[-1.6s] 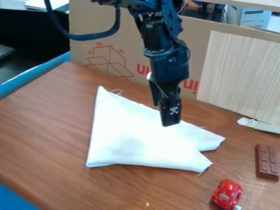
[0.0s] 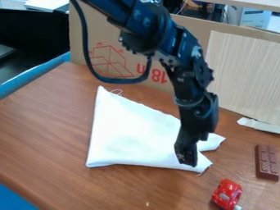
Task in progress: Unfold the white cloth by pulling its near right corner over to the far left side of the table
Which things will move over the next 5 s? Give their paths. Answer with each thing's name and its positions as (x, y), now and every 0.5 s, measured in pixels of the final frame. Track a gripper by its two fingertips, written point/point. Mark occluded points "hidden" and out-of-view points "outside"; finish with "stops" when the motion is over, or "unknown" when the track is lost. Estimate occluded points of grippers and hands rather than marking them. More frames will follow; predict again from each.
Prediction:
white cloth: (144, 134) (144, 134) (144, 134) (143, 133) (141, 132) (138, 131) (132, 129) (122, 124) (111, 120) (105, 119) (102, 120)
black robot gripper: (193, 166)/(189, 146) (198, 176)/(195, 156) (200, 174)/(199, 164) (198, 169)/(199, 165) (172, 148)/(174, 144) (140, 122)/(143, 118) (108, 101)/(112, 97) (78, 89)/(83, 84) (49, 77)/(53, 71) (39, 78)/(44, 72) (32, 76)/(37, 70)

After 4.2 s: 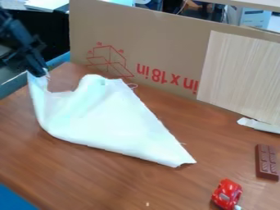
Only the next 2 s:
white cloth: (106, 119) (105, 120) (100, 120) (95, 119) (90, 118)
black robot gripper: (42, 76)/(47, 71) (37, 78)/(42, 73) (27, 73)/(33, 67) (18, 73)/(27, 62) (9, 72)/(22, 56)

